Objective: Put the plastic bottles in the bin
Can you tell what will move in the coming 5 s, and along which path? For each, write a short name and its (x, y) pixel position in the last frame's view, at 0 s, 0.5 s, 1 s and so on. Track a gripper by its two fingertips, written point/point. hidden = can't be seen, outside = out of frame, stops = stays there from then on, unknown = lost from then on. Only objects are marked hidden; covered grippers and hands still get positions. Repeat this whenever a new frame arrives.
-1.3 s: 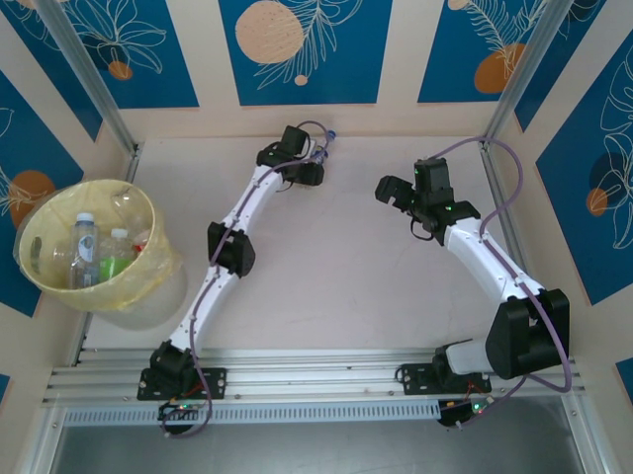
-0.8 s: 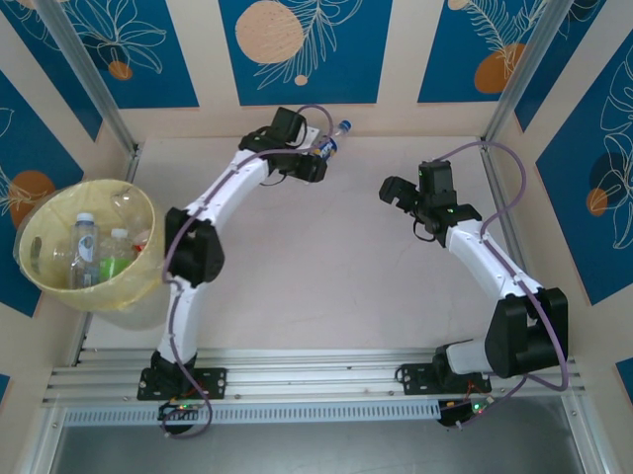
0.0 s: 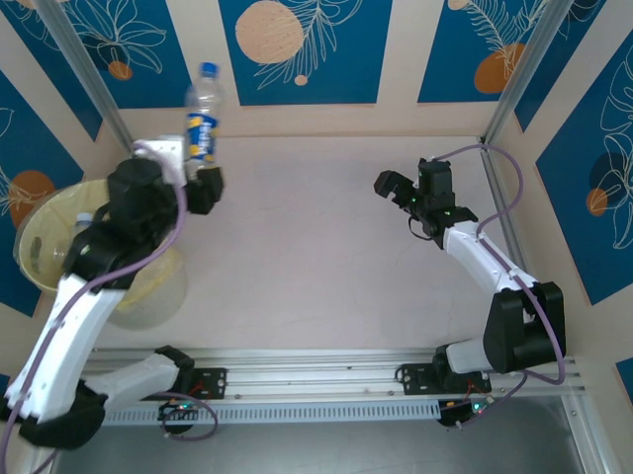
clear Pepsi bottle with blue cap: (203, 128) (80, 180) (102, 228) (106, 225) (107, 225) (107, 225) (104, 227) (99, 227) stops
robot's left gripper: (189, 167)/(216, 169) (78, 225)/(111, 216) (70, 247)/(123, 229) (91, 229)/(143, 212) (173, 194)/(214, 186) (224, 192)/(260, 198) (186, 227)/(222, 226) (191, 231)/(225, 235) (185, 228)/(219, 229) (183, 228)/(217, 227) unknown
robot's right gripper: (383, 181)/(411, 196) (378, 186)/(406, 201) (376, 188)/(404, 203) (376, 189)/(403, 204) (377, 188)/(404, 201) (398, 194)/(430, 205) (430, 230)/(463, 243) (418, 223)/(450, 229) (404, 223)/(436, 223) (401, 218)/(434, 218) unknown

